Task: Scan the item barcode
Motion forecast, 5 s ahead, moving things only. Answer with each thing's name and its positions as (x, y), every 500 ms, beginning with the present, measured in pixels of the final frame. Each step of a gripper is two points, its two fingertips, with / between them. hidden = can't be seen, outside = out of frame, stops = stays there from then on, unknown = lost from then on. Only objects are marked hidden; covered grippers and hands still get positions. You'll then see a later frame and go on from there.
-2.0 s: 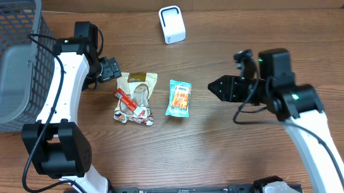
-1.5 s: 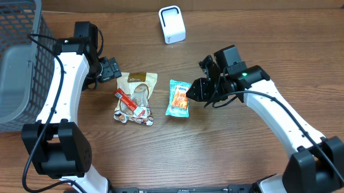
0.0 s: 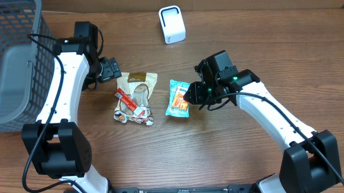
small orange tissue pack: (181, 98) (182, 99) (190, 96) (218, 95) (234, 103) (243, 109) (244, 110) (244, 111) (245, 110) (245, 109) (243, 108)
robot's right gripper: (185, 99)/(193, 99) (186, 99)/(188, 99) (195, 92)/(195, 92) (231, 90)/(231, 90) (248, 100)/(248, 100) (249, 105)/(249, 105) (248, 107)/(249, 106) (241, 110)/(251, 106) (233, 107)/(257, 104) (236, 107)/(255, 111) (237, 108)/(249, 110)

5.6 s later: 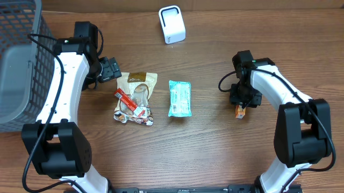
small orange tissue pack: (241, 108) (240, 107) (239, 107) (238, 107) (237, 107) (236, 106) (236, 103) stops
robot's right gripper: (237, 104)/(246, 105) (239, 104)/(244, 104) (234, 104)/(247, 106) (237, 109)/(239, 110) (235, 111)/(241, 112) (233, 105)/(239, 106) (230, 102)/(239, 102) (230, 94)/(242, 93) (213, 85)/(224, 86) (192, 96)/(203, 95) (182, 99)/(193, 97)

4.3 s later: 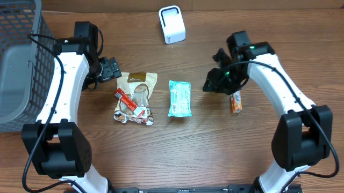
teal wipes packet: (180, 99) (180, 99) (180, 99) (180, 99) (180, 99) (180, 99) (186, 98) (201, 96) (200, 96) (202, 95) (205, 98)
robot's right gripper: (203, 91)/(214, 91) (184, 99)/(194, 97) (183, 97)/(194, 96) (179, 99)/(190, 98) (181, 99)/(190, 97) (183, 99)/(187, 98) (191, 97)/(192, 97) (205, 96)/(206, 96) (203, 96)/(203, 96) (205, 94)/(206, 94) (209, 97)/(209, 97)

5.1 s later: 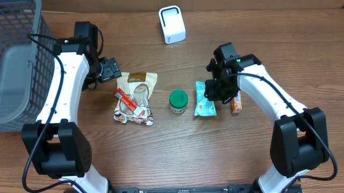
robot's right gripper: (210, 98)/(210, 98) (210, 98)/(219, 97) (208, 98)/(214, 98) (209, 97)/(216, 97) (209, 99)/(215, 99) (207, 97)/(214, 97) (199, 95)/(204, 95) (202, 112)/(208, 112) (204, 112)/(211, 112) (200, 96)/(207, 96) (202, 98)/(210, 97)

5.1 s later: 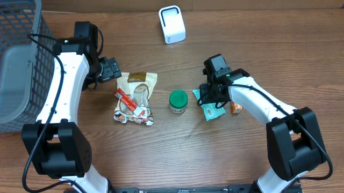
robot's right gripper: (203, 98)/(211, 97) (204, 97)/(211, 96) (210, 101)/(218, 100) (211, 103)/(218, 101) (203, 101)/(210, 100) (198, 105)/(200, 105) (197, 104)/(199, 104) (200, 100)/(202, 99) (199, 95)/(204, 94) (186, 80)/(208, 79) (177, 90)/(198, 94)

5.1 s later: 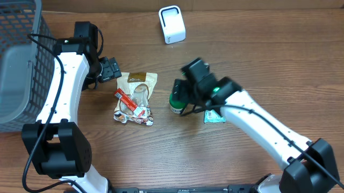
green-lidded jar: (178, 101) (180, 102) (182, 102) (185, 105) stops
robot's right gripper: (173, 93)/(195, 96) (172, 98)/(191, 102) (174, 100)/(191, 101) (173, 109)/(197, 100) (177, 107)/(198, 107) (178, 110)/(197, 105) (167, 89)/(194, 85) (182, 78)/(209, 77) stops

